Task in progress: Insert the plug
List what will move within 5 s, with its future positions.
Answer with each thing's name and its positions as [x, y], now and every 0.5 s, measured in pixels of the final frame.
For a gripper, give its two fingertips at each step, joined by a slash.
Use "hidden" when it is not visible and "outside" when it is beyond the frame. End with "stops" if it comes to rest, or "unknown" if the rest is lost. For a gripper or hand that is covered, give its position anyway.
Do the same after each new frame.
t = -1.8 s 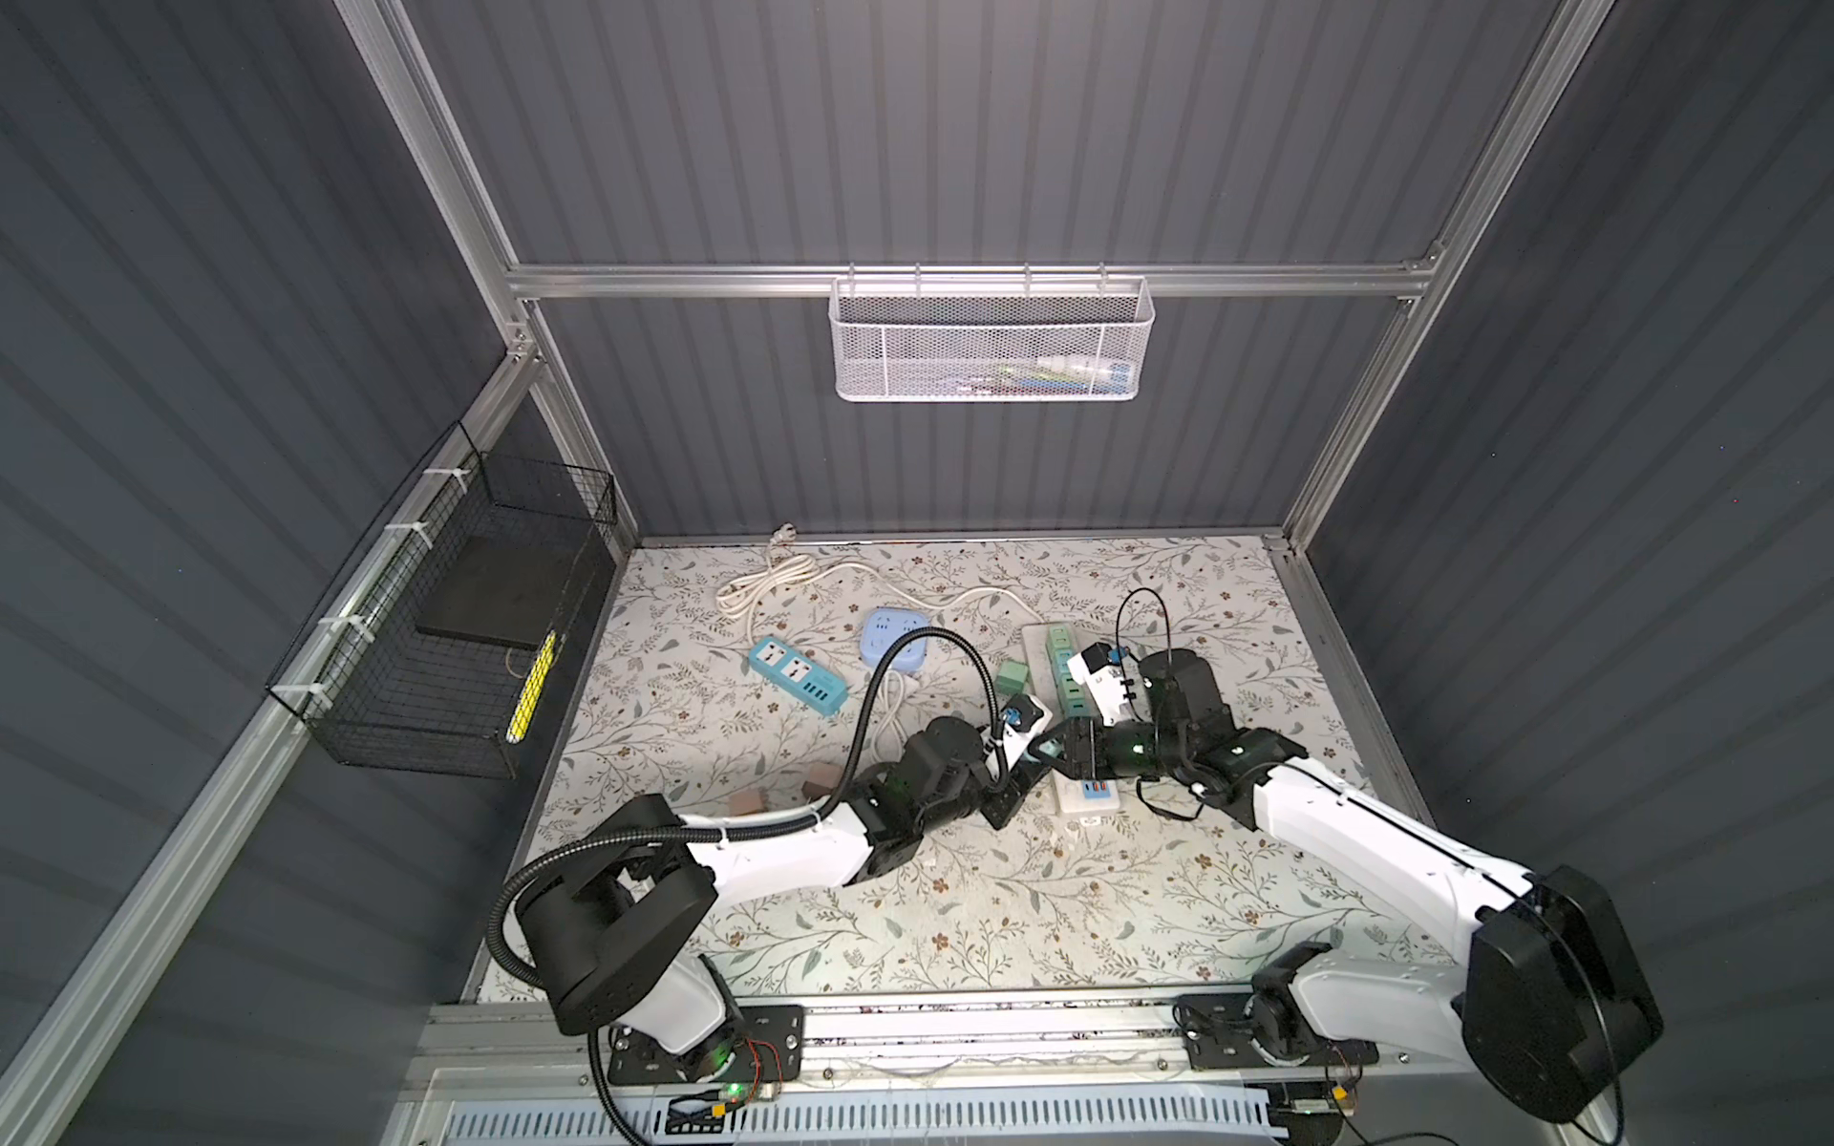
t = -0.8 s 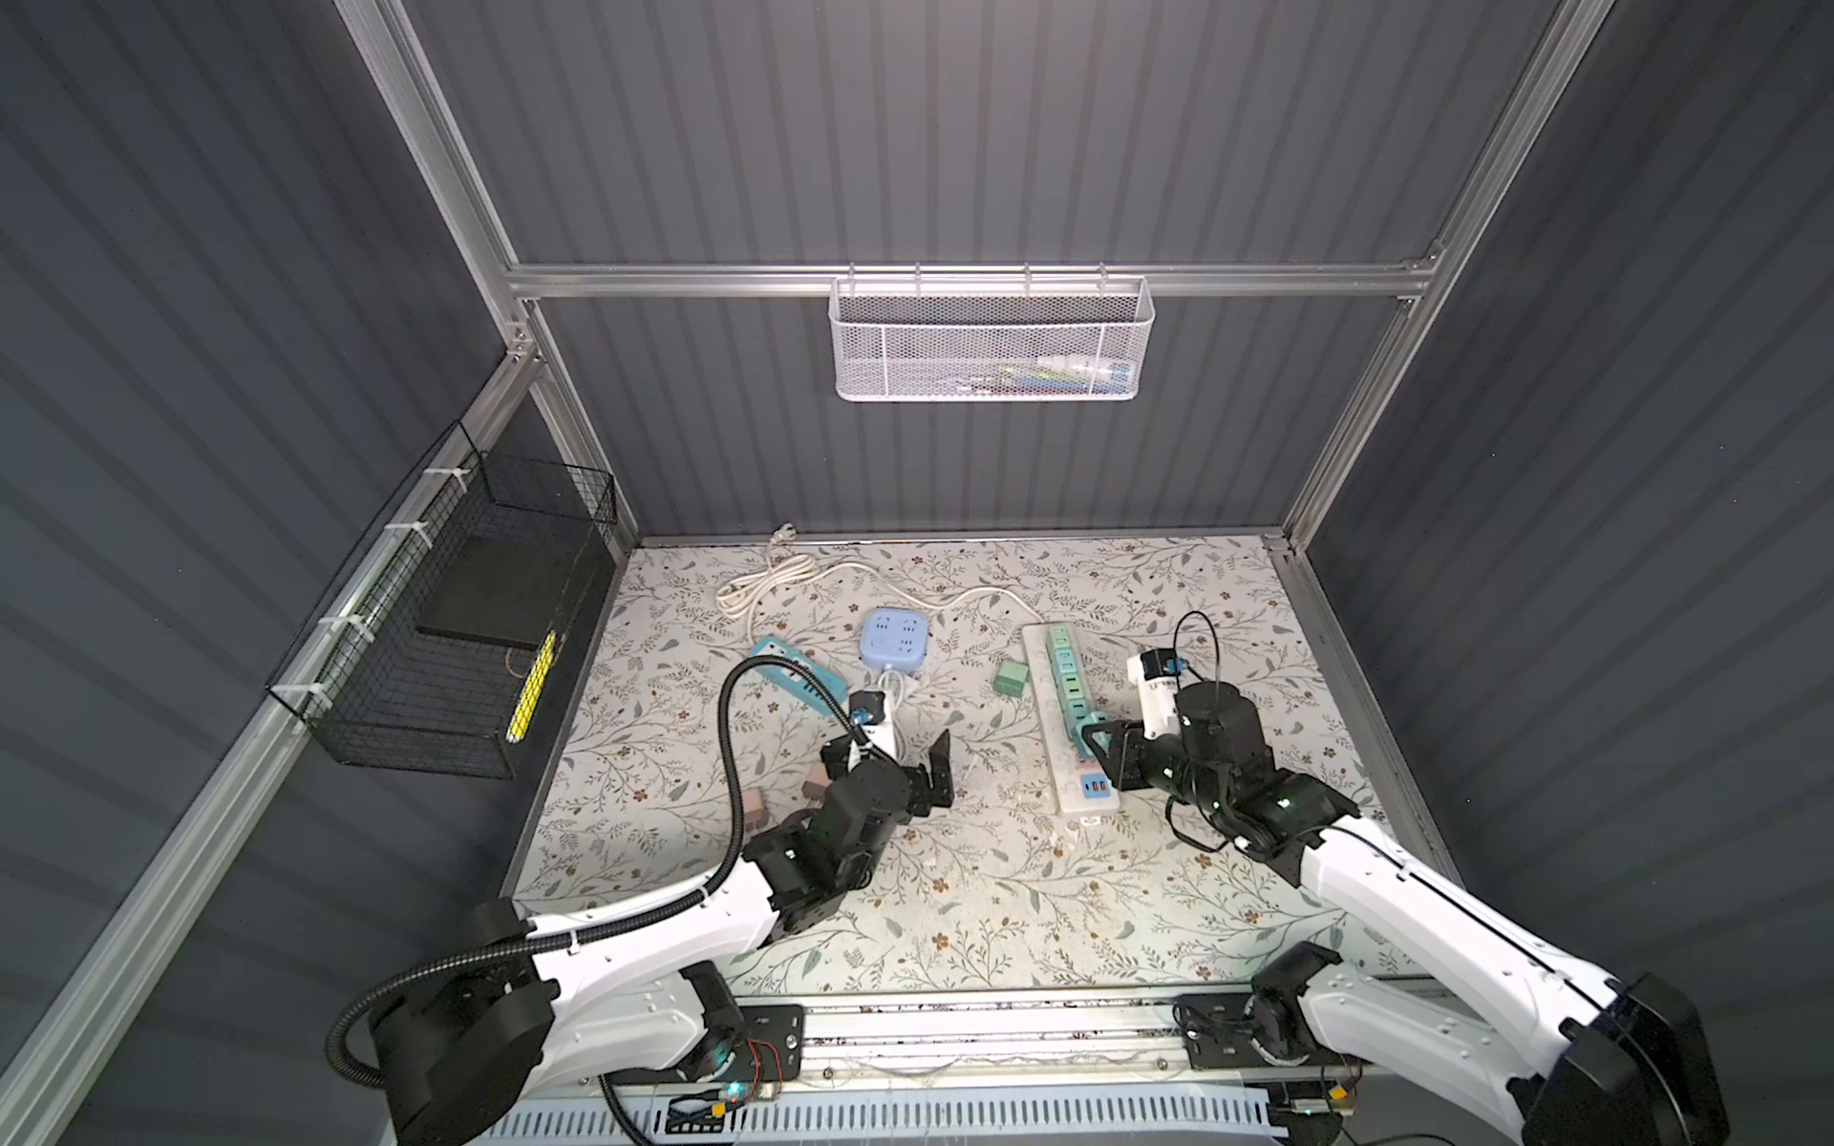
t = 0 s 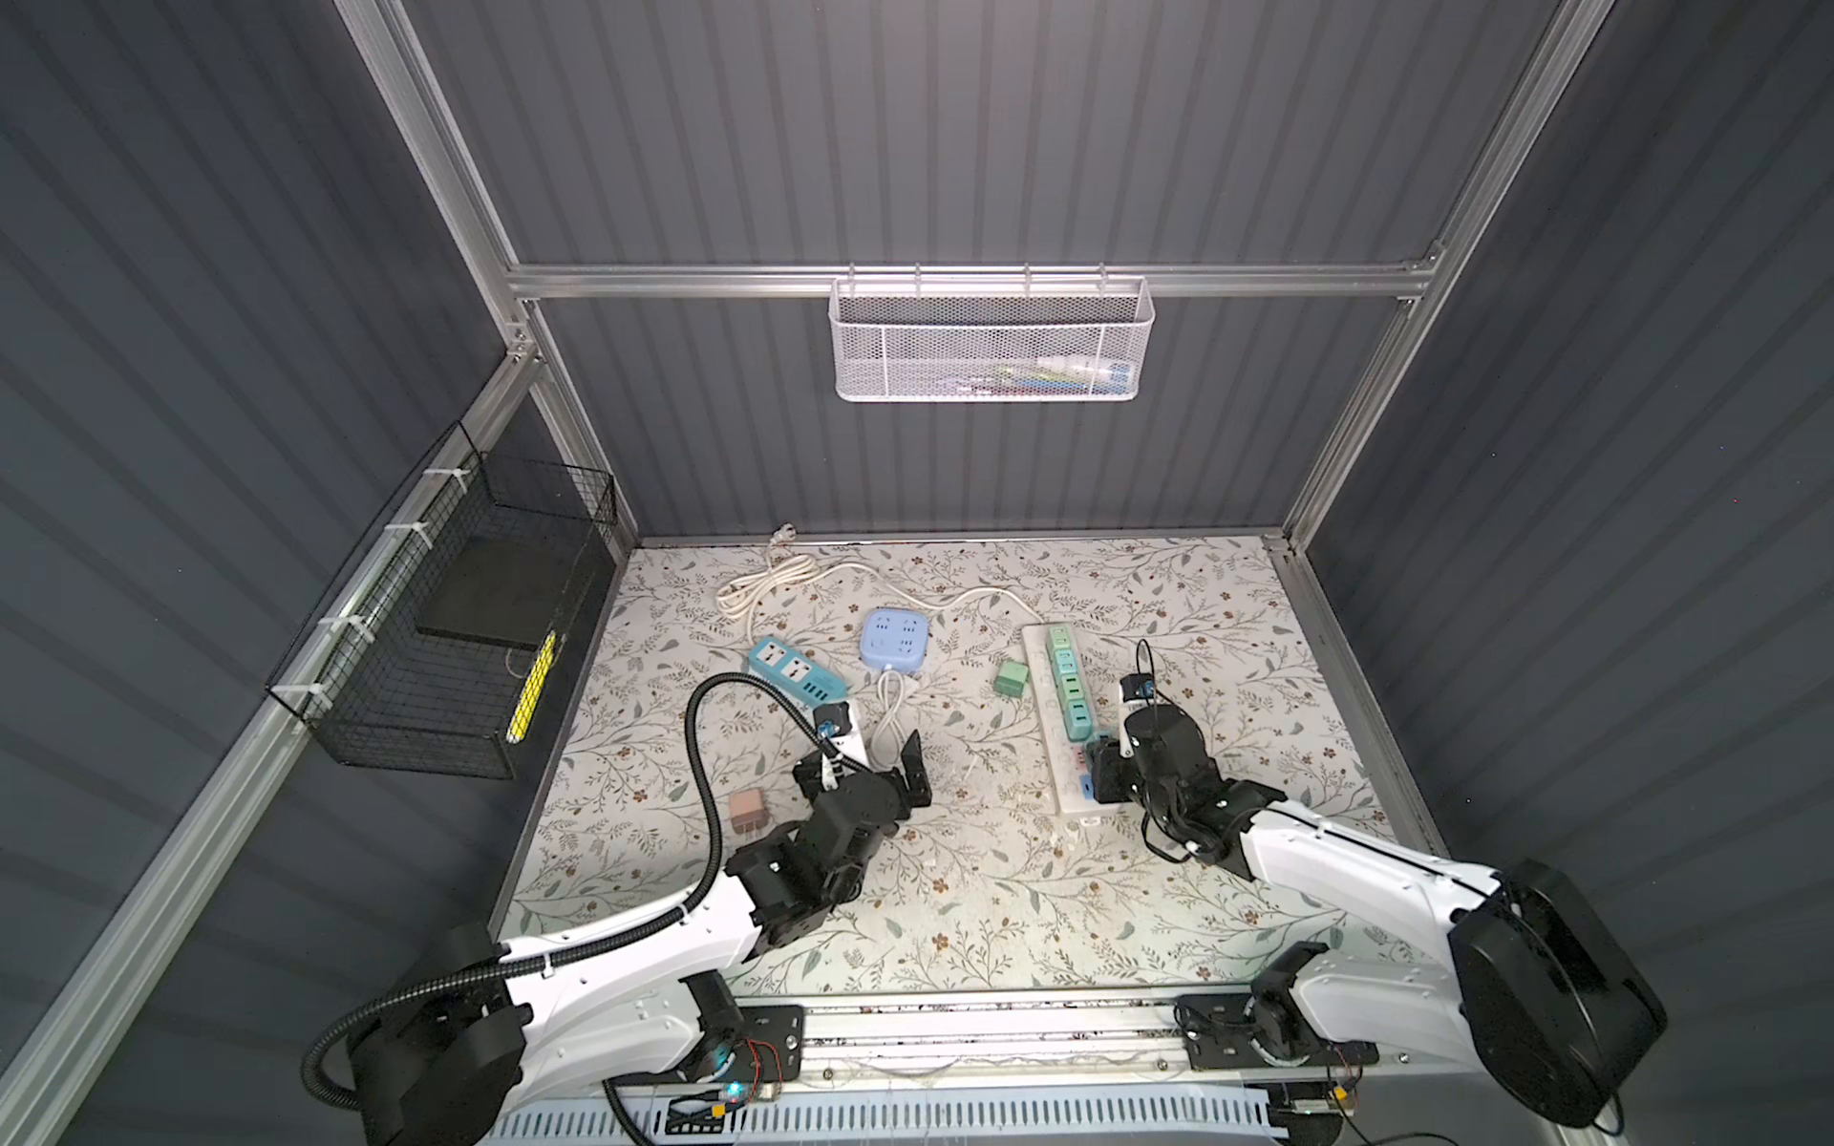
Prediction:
long white power strip: [1069, 716] [1069, 716] [1062, 713] [1057, 711] [1057, 711] [1057, 711] [1057, 711] [1057, 711] [1063, 707] [1090, 688] [1119, 668]
robot's right gripper: [1090, 749]/[1108, 748] [1082, 743]/[1100, 742] [1069, 743]/[1088, 741] [1057, 737]/[1077, 736] [1045, 711]/[1094, 709] [1071, 709]/[1118, 709] [1069, 729]/[1117, 732] [1035, 746]/[1103, 743] [1035, 770]/[1096, 769] [1076, 745]/[1132, 751] [1097, 712]/[1164, 722]

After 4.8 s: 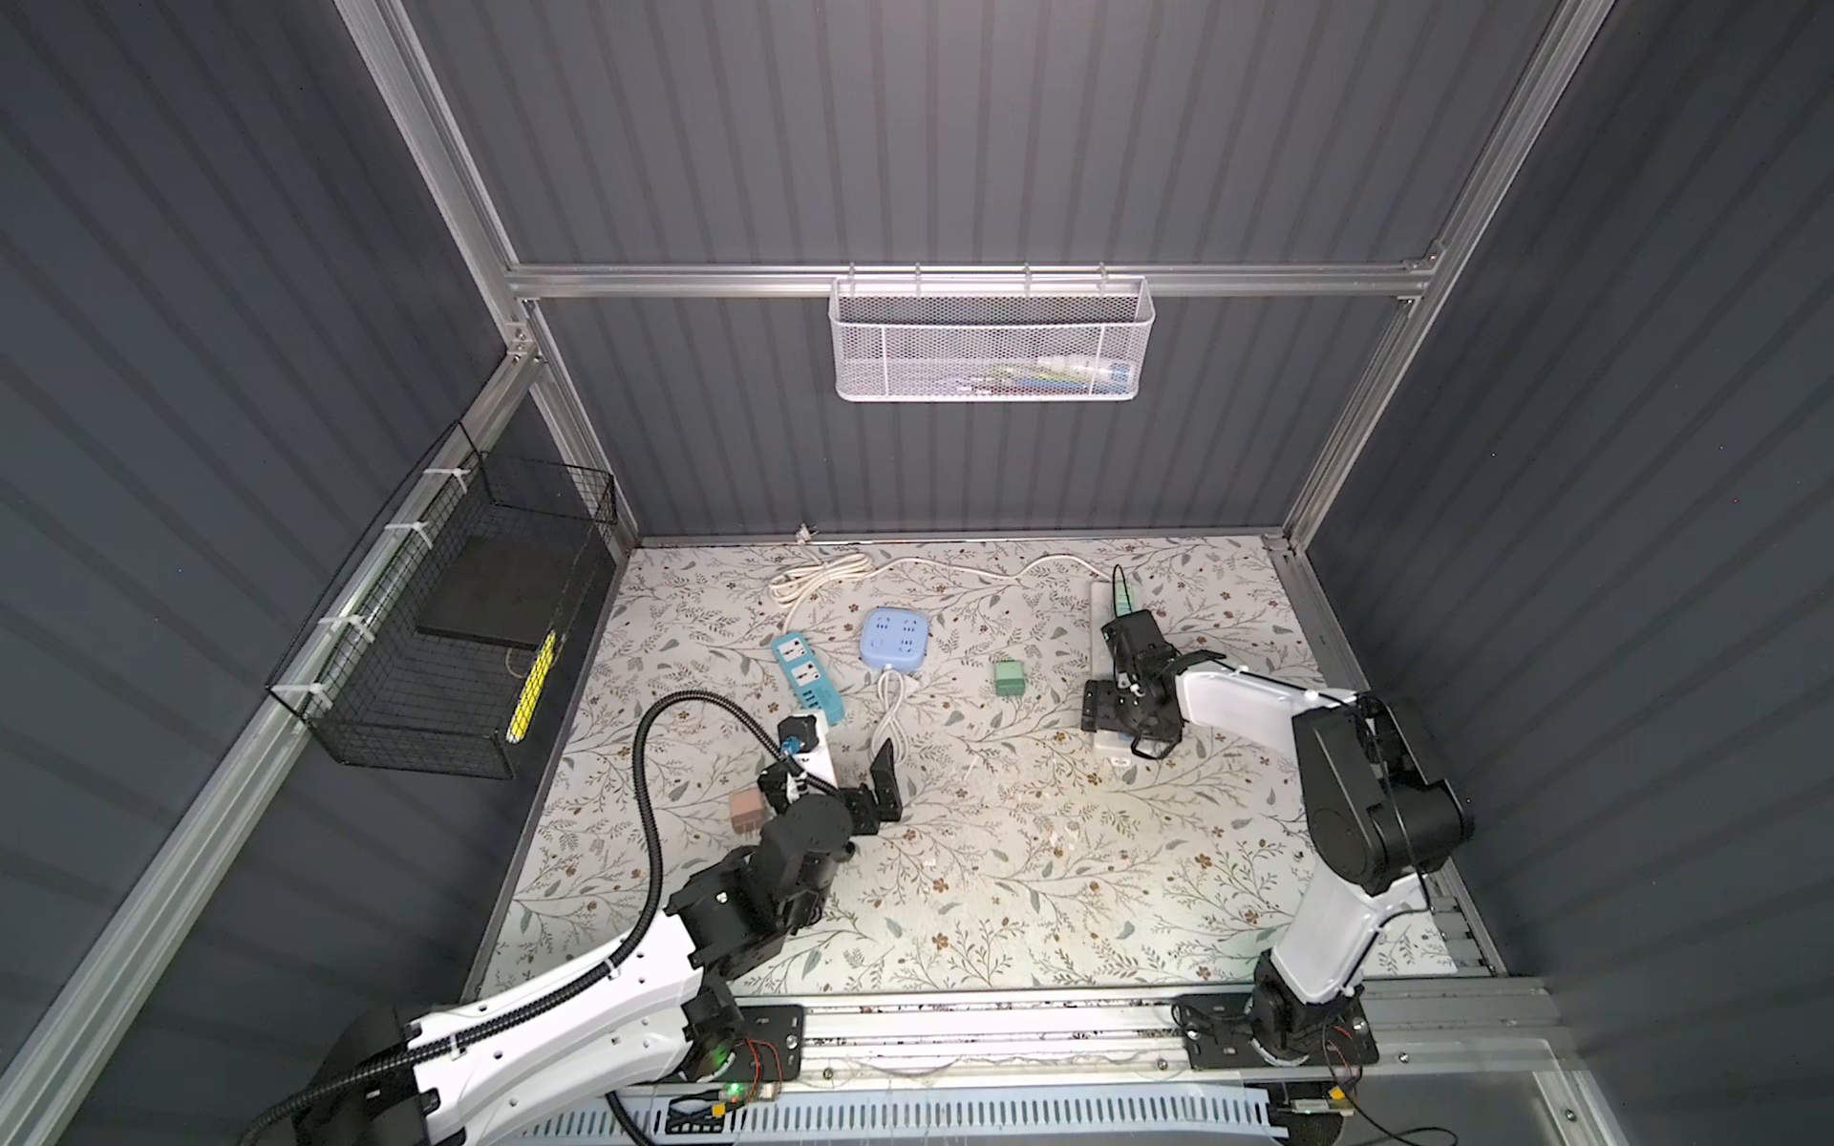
light blue square socket: [894, 639] [894, 639] [894, 639] [894, 639] [894, 644] [897, 648] [914, 653] [926, 664] [958, 690] [997, 735] [1012, 753]
robot's left gripper: [812, 747]/[890, 745] [817, 723]/[897, 720] [820, 691]/[902, 684] [826, 682]/[906, 674] [840, 618]/[910, 607] [858, 613]/[916, 603] [890, 622]/[941, 619] [900, 627]/[950, 628] [917, 646]/[961, 646] [979, 712]/[1024, 728] [892, 678]/[953, 684]
robot's right gripper: [1090, 717]/[1148, 725] [1109, 720]/[1178, 731] [1106, 738]/[1175, 748] [1123, 742]/[1192, 757] [1137, 714]/[1207, 732] [1114, 711]/[1181, 726] [1013, 657]/[1063, 659] [985, 673]/[1024, 672] [1023, 679]/[1050, 679] [1083, 718]/[1113, 719] [1032, 802]/[1062, 799]

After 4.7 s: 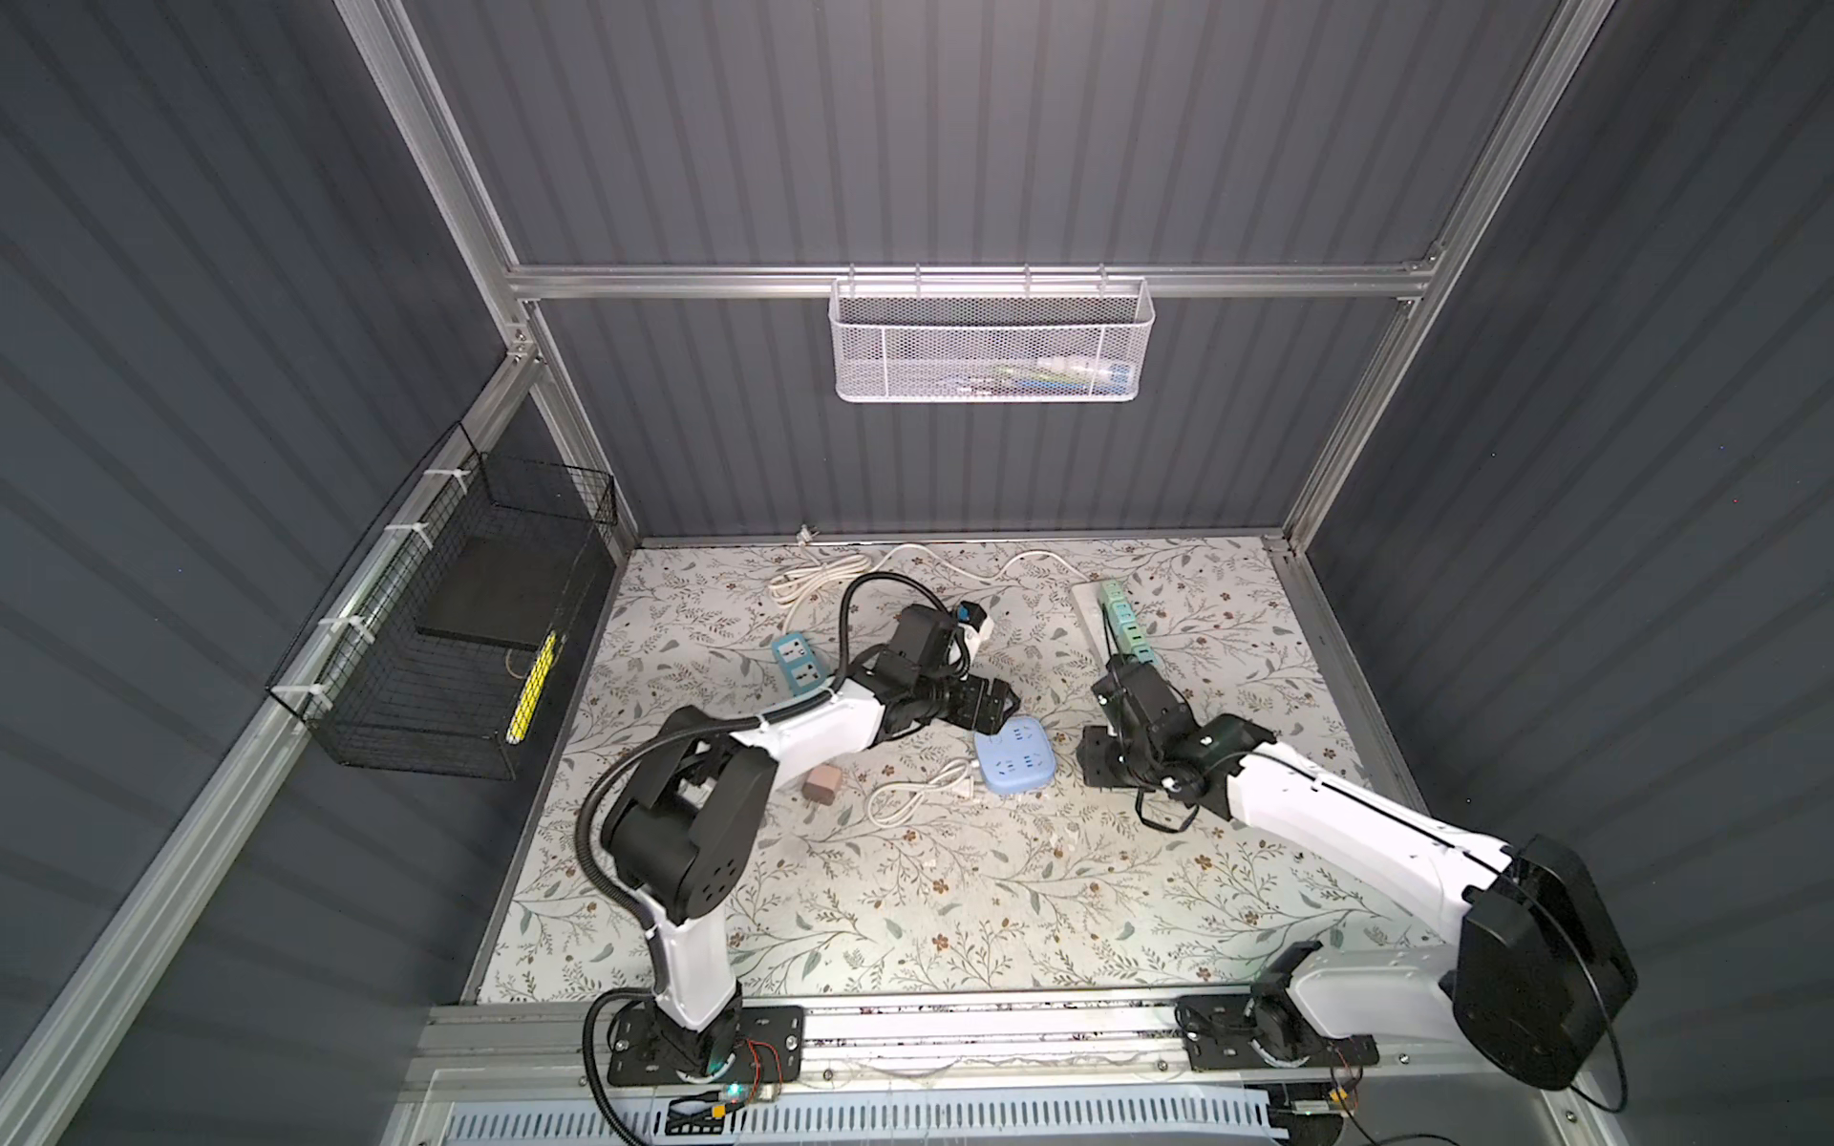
robot's left gripper: [969, 686]/[1019, 703] [850, 737]/[911, 735] [834, 778]/[894, 771] [844, 788]/[901, 781] [955, 825]/[1012, 847] [997, 839]/[1046, 869] [1016, 844]/[1052, 865] [1005, 849]/[1039, 870] [1003, 855]/[1041, 877] [1009, 855]/[1036, 874] [1031, 810]/[1053, 838]
robot's right gripper: [1080, 753]/[1110, 754] [1016, 821]/[1047, 818] [998, 844]/[1049, 850] [974, 841]/[1029, 854] [1122, 812]/[1165, 824] [1147, 817]/[1184, 825] [1146, 804]/[1183, 811] [1143, 796]/[1178, 804] [1141, 797]/[1177, 804] [1141, 797]/[1173, 804] [1083, 788]/[1103, 789]

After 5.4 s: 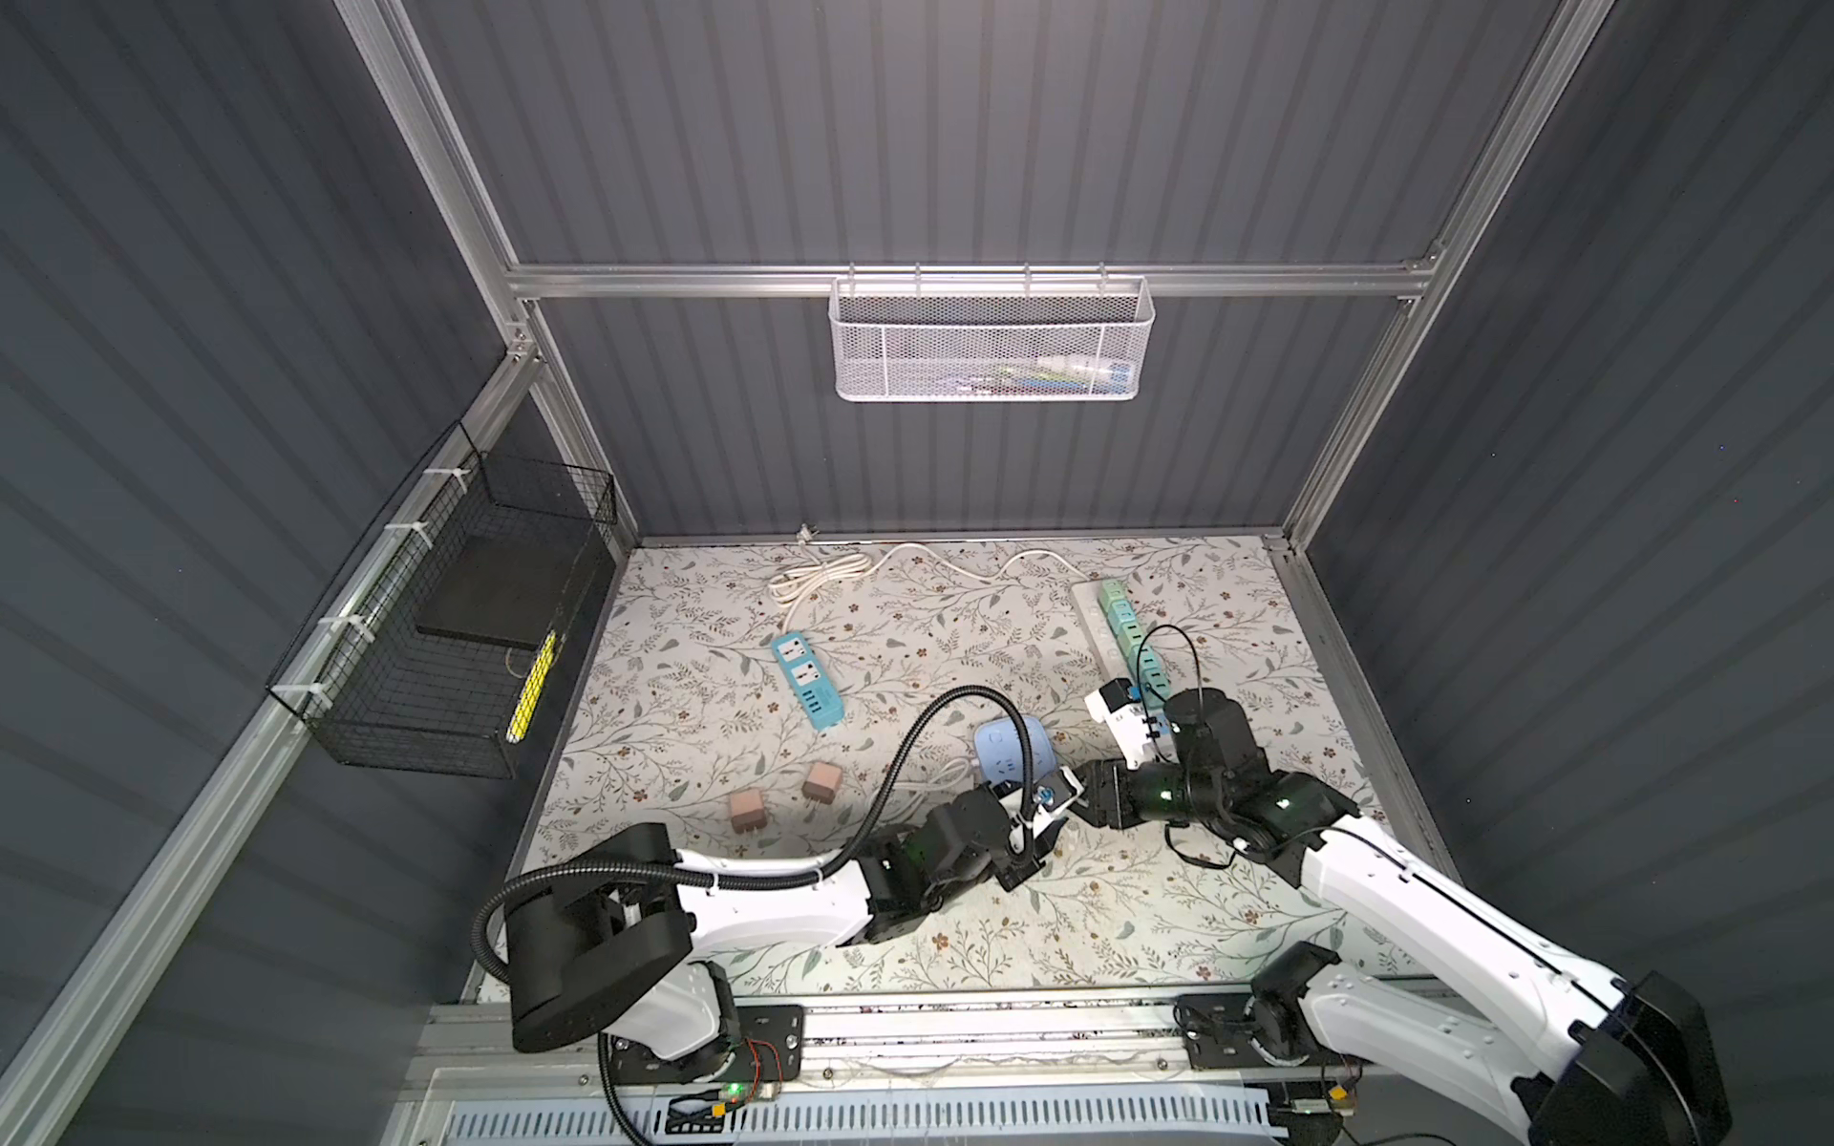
green plug adapter: hidden hidden [1052, 771] [1040, 745] hidden hidden hidden hidden hidden [1012, 713] [1012, 713]
robot's left gripper: [1041, 787]/[1062, 816] [1038, 787]/[1058, 816] [970, 745]/[1035, 799] [842, 765]/[919, 764] [825, 771]/[902, 768] [818, 770]/[895, 767] [815, 766]/[892, 764] [806, 766]/[884, 764] [796, 754]/[877, 751] [773, 749]/[857, 743] [774, 753]/[854, 745]
robot's right gripper: [1048, 791]/[1067, 787] [1039, 800]/[1054, 796] [1044, 770]/[1059, 767] [1032, 733]/[1049, 730] [1019, 724]/[1037, 721] [1013, 720]/[1032, 716] [1004, 717]/[1022, 713] [1002, 720]/[1020, 715] [994, 731]/[1038, 719] [1012, 696]/[1059, 688] [1017, 706]/[1064, 698]

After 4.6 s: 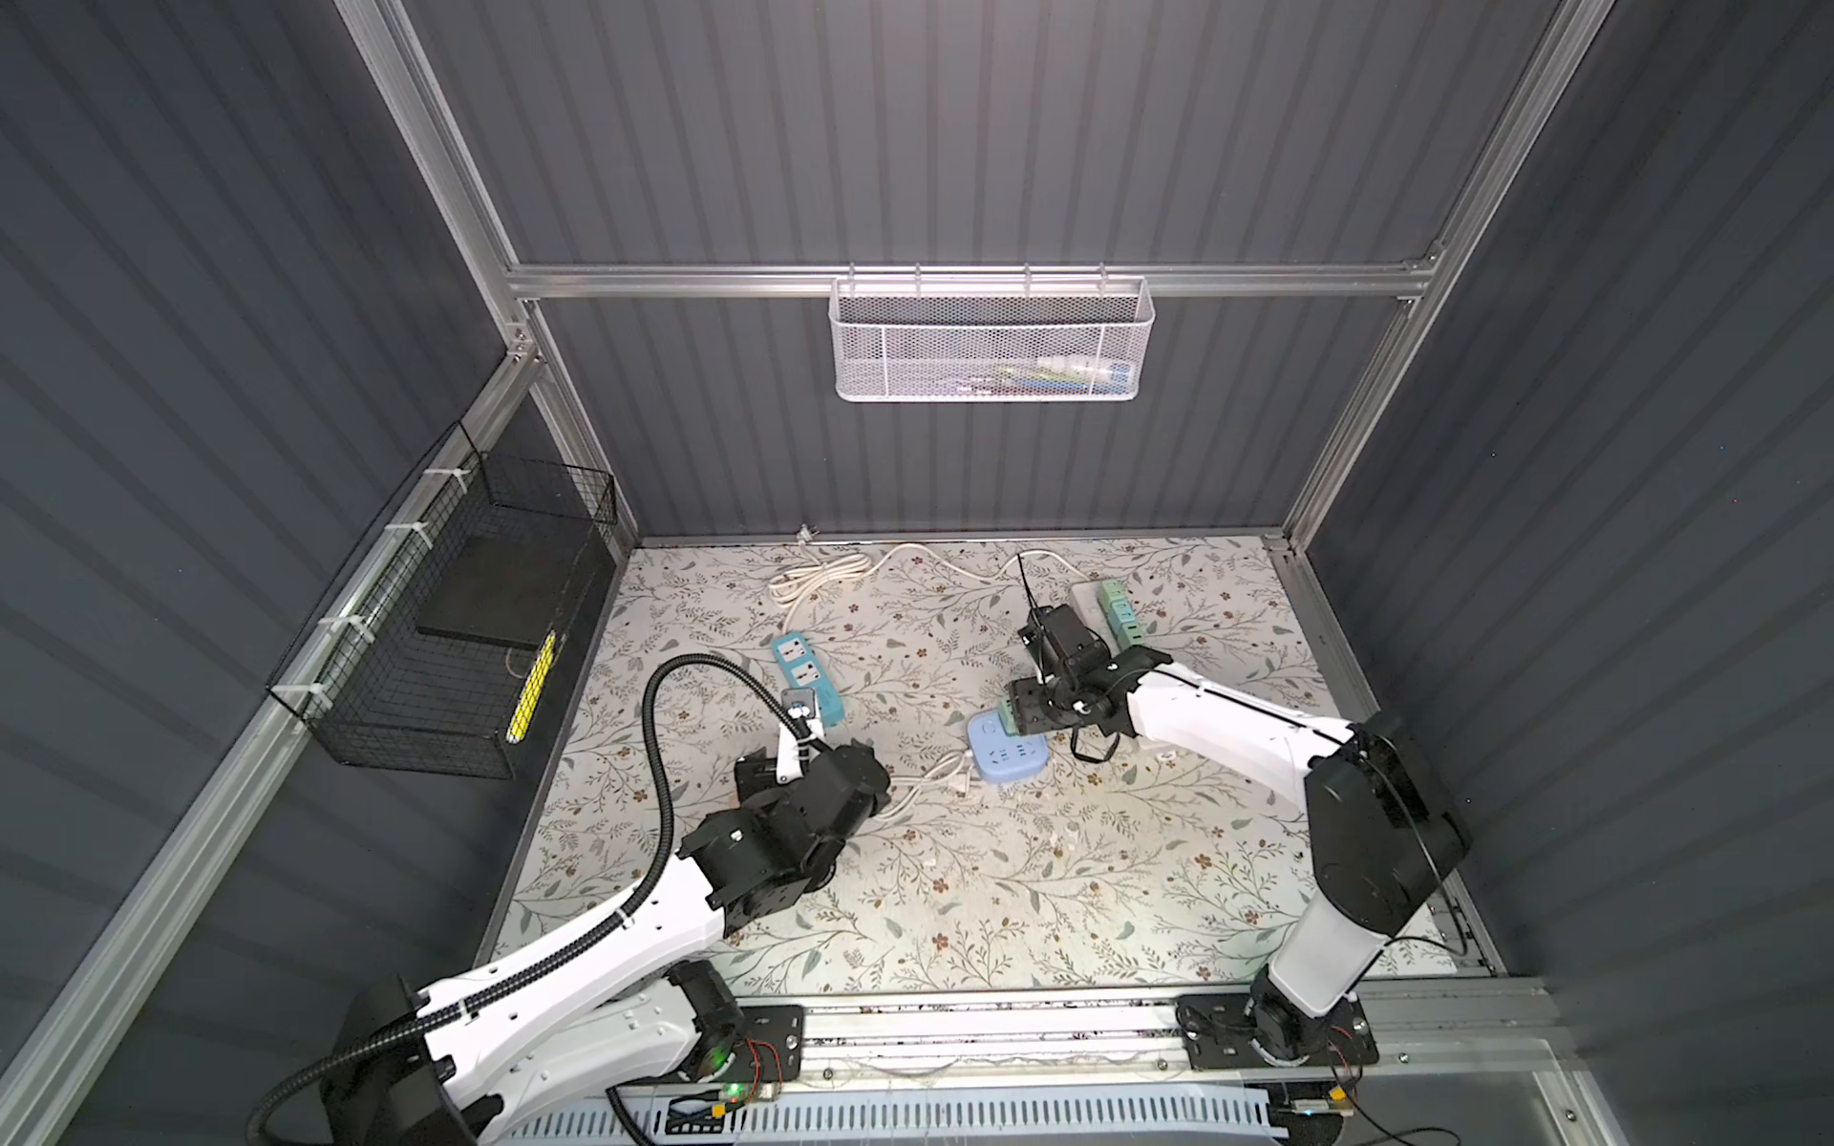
pink plug adapter: hidden hidden hidden [820, 782] hidden hidden hidden hidden [951, 716] [973, 723] [1001, 731]
robot's left gripper: [767, 751]/[850, 744] [777, 747]/[857, 738] [761, 753]/[836, 740] [792, 759]/[853, 757] [805, 778]/[849, 778] [809, 779]/[853, 777] [806, 792]/[848, 792] [813, 788]/[843, 789] [897, 706]/[927, 717] [978, 709]/[1003, 730] [999, 725]/[1022, 749]
robot's right gripper: [1014, 708]/[1061, 700] [1018, 695]/[1068, 687] [1056, 706]/[1127, 700] [1055, 717]/[1118, 711] [1059, 729]/[1119, 722] [1061, 729]/[1122, 722] [1063, 732]/[1122, 725] [1063, 732]/[1123, 725] [1062, 731]/[1120, 725] [1042, 735]/[1071, 727] [1009, 727]/[1036, 719]

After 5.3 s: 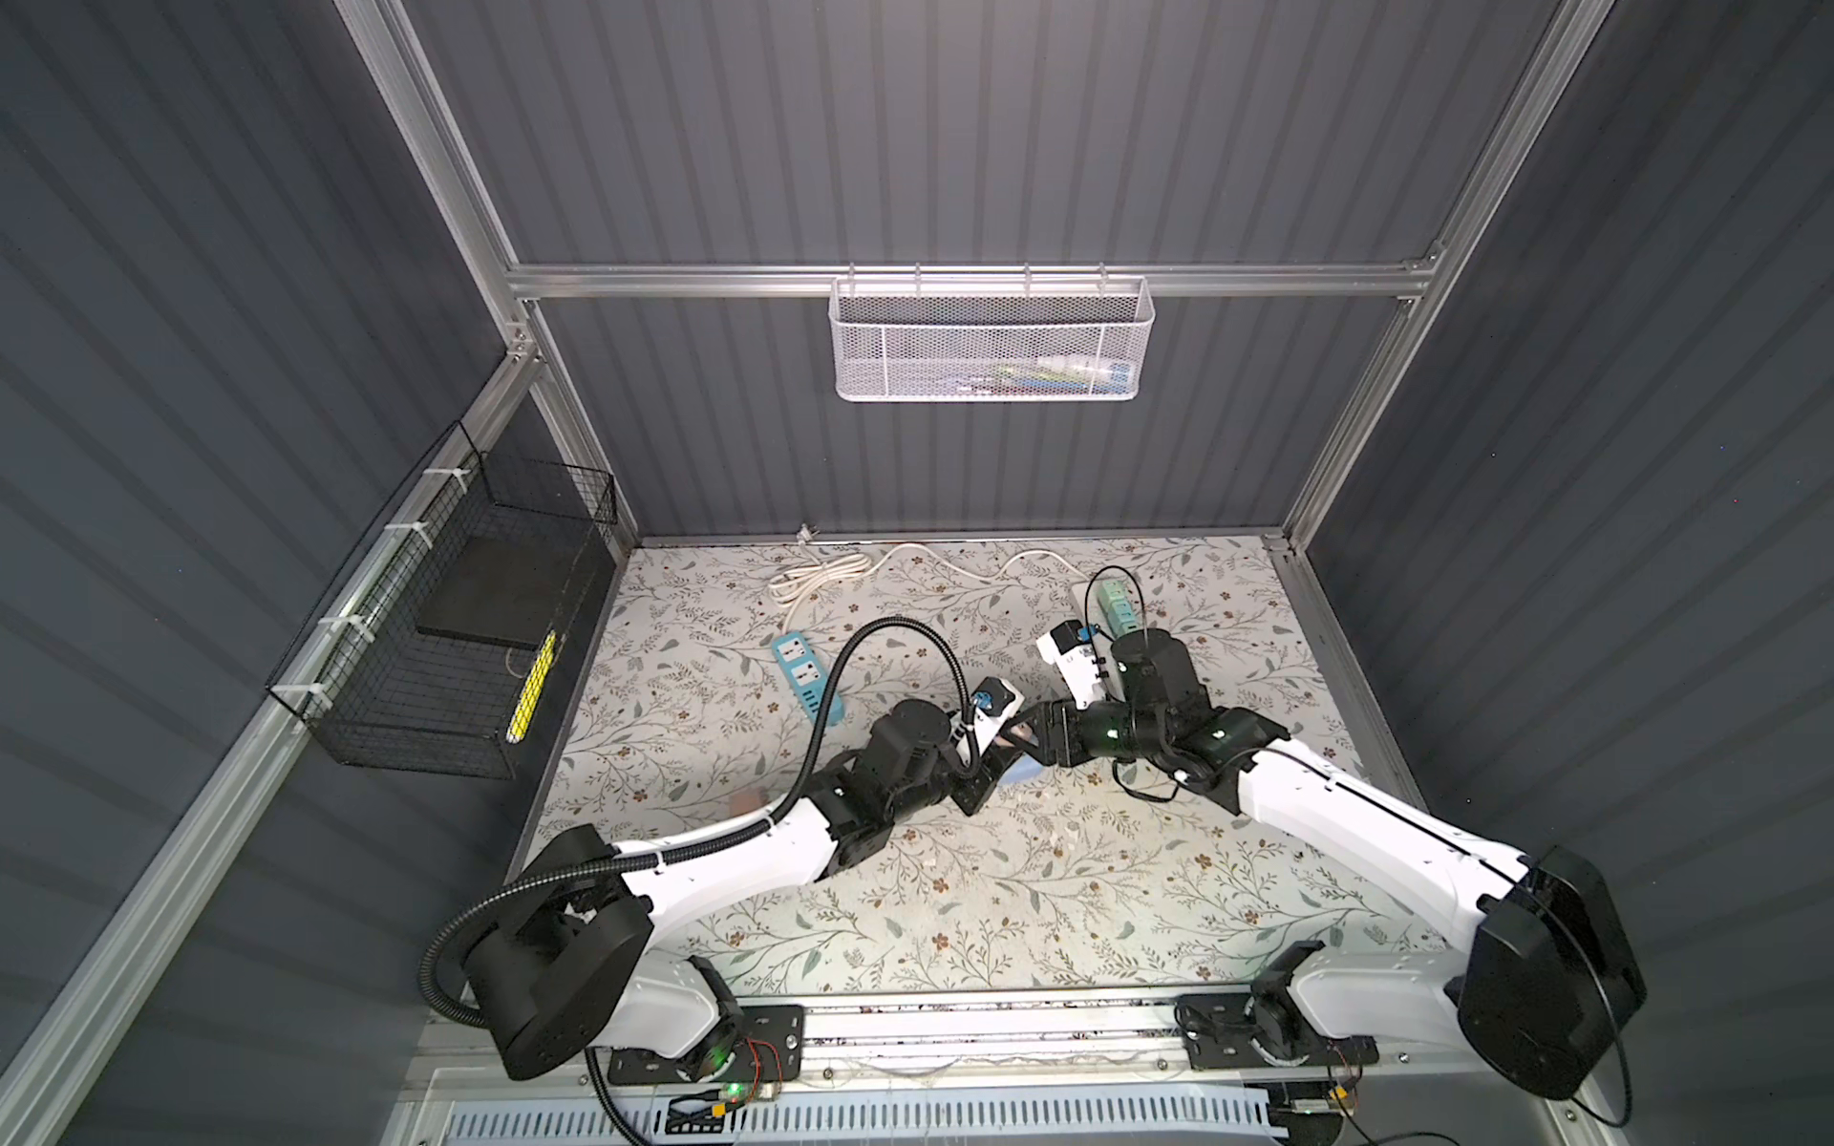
robot's left gripper: [1000, 726]/[1022, 751] [994, 723]/[1024, 756] [887, 714]/[956, 743] [789, 765]/[865, 751] [778, 777]/[853, 755] [774, 782]/[847, 756] [766, 791]/[839, 762] [759, 792]/[832, 762] stops
robot's right gripper: [1000, 731]/[1023, 725] [997, 731]/[1010, 729] [1019, 706]/[1034, 703] [1038, 732]/[1055, 728] [1034, 736]/[1051, 732] [1029, 737]/[1048, 733] [1019, 736]/[1037, 731] [989, 737]/[1008, 731] stops

